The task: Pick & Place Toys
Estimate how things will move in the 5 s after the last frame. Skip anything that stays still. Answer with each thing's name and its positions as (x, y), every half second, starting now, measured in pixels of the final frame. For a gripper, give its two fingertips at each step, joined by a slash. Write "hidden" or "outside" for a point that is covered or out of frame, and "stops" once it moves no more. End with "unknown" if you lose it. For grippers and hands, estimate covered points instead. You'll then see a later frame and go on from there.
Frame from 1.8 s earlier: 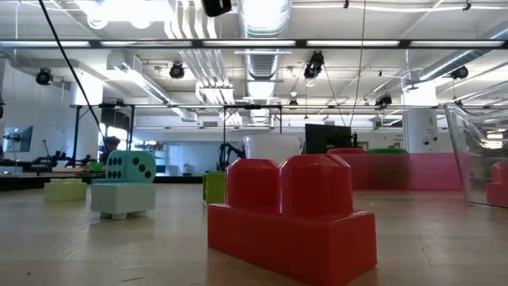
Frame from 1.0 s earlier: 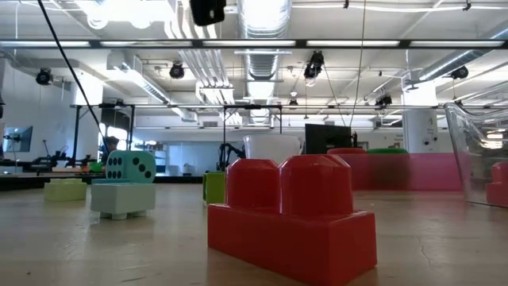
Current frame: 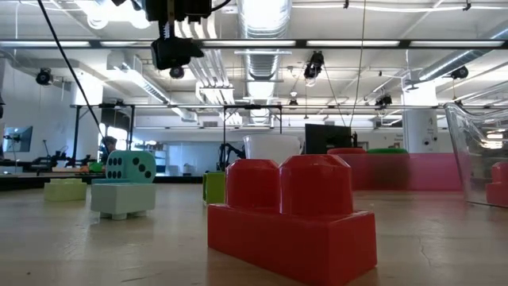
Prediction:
robot's left gripper: (201, 55)/outside (202, 65)/(208, 12) (205, 75)/(218, 32) (205, 75)/(219, 33) (205, 76)/(219, 34) (205, 76)/(220, 34) (205, 76)/(220, 34) (199, 83)/(219, 44) (145, 120)/(164, 102) (125, 155)/(143, 149) (109, 173)/(126, 164)

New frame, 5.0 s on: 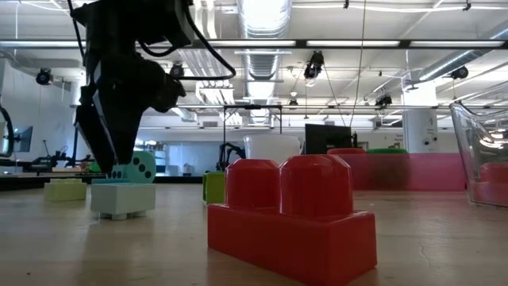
teal block: (111, 189) (111, 189) (112, 189) (115, 188) (225, 18) hidden hidden hidden hidden hidden hidden
robot's left gripper: (109, 171)/(126, 163) (110, 187)/(125, 184) (106, 200)/(117, 201) (117, 195)/(121, 194) (236, 32)/(242, 9) outside outside outside outside outside outside

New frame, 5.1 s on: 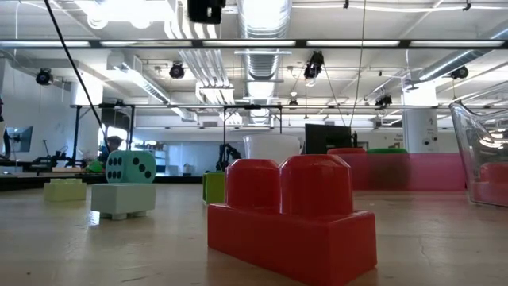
robot's left gripper: outside (198, 76)/(220, 29) (180, 93)/(200, 54) (177, 95)/(197, 57) (178, 96)/(198, 59) (178, 97)/(199, 60) (174, 103)/(196, 68) (145, 117)/(170, 94) (106, 129)/(120, 119) (73, 155)/(84, 160) (63, 180)/(63, 187)

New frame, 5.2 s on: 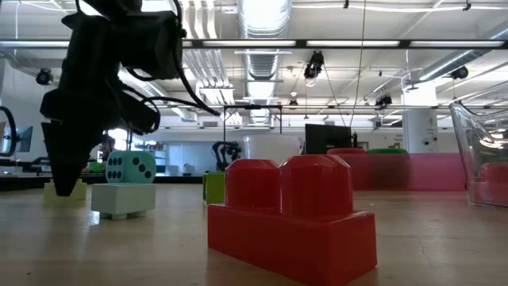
pale yellow block: (65, 190) (64, 191) (85, 172) (217, 1) hidden hidden hidden hidden hidden hidden hidden
robot's left gripper: (65, 187)/(64, 194) (58, 200)/(55, 203) (79, 181)/(78, 179) (223, 1)/outside outside outside outside outside outside outside outside

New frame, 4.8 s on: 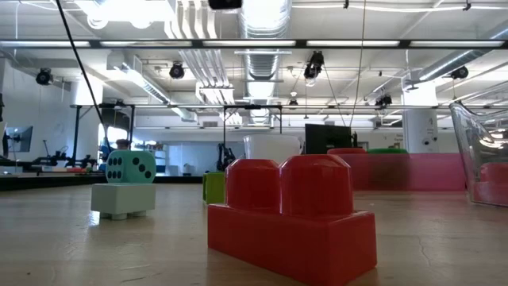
robot's left gripper: outside (196, 43)/outside (148, 77)/(166, 42) (147, 79)/(166, 48) (149, 80)/(167, 50) (149, 82)/(168, 53) (151, 82)/(170, 52) (151, 82)/(170, 52) (151, 82)/(170, 52) (106, 93)/(132, 76) (43, 108)/(34, 86)

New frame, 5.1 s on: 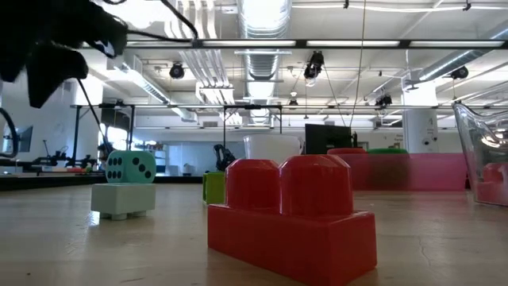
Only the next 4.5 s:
white plastic bin: hidden hidden hidden (11, 155) (28, 140) (35, 152) (38, 161) (40, 163) stops
robot's left gripper: (35, 106)/(6, 81) outside outside (15, 145)/(14, 145) (76, 141)/(76, 141) (76, 143)/(76, 143) (90, 130)/(87, 129) (92, 141)/(82, 138) (101, 139)/(78, 131) (44, 114)/(5, 101)

